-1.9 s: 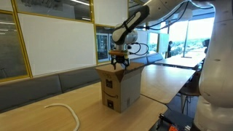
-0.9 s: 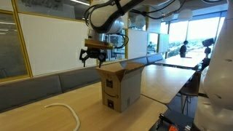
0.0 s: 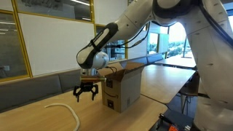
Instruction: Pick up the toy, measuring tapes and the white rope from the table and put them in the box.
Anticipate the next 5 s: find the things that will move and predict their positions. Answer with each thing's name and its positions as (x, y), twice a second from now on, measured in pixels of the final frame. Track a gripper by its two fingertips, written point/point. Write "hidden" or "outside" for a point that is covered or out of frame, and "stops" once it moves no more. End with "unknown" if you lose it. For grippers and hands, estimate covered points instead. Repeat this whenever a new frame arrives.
gripper: (92, 100)/(79, 102) (89, 110)/(76, 114) (87, 112)/(74, 116) (86, 116)/(73, 120) (85, 117)/(73, 121) (84, 115)/(72, 119) (84, 115)/(71, 118) (83, 115)/(71, 118) (81, 118)/(74, 119) (78, 118)/(77, 119) (75, 110)/(73, 111)

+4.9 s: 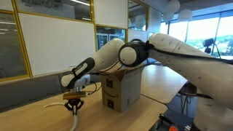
white rope: (68, 112) (65, 106) (71, 86) (82, 62) (103, 46) (121, 51) (120, 68) (120, 81) hidden hidden hidden
gripper: (77, 115)/(75, 115) (70, 96)/(68, 96) (72, 71)/(70, 71) (82, 42)/(80, 42) (106, 25)/(104, 25) (122, 34)/(121, 33) (121, 53)/(119, 53) (121, 69)/(119, 69) (126, 76)/(119, 76) (128, 71)/(118, 70) (131, 58)/(121, 58)

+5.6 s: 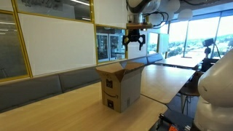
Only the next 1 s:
gripper: (140, 50)/(127, 51) (148, 52)/(137, 54) (154, 53)/(145, 55)

